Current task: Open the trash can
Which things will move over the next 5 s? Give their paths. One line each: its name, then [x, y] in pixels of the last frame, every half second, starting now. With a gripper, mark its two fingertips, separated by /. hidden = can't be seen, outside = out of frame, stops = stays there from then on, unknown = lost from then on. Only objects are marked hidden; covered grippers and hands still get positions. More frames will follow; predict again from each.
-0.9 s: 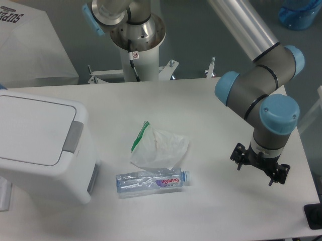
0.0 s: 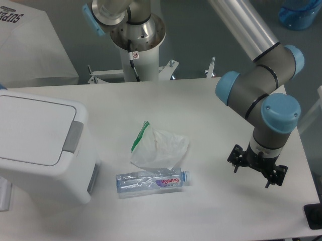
gripper: [267, 184]/[238, 170] [258, 187]/[226, 179] [221, 188]/[187, 179] [171, 167]/[134, 156] [124, 155]/[87, 141] [114, 154]/[77, 139] [117, 157]/[80, 143] [117, 157]/[81, 143] [116, 155]/[80, 141] [109, 155]/[74, 141] [109, 156]/[74, 142]

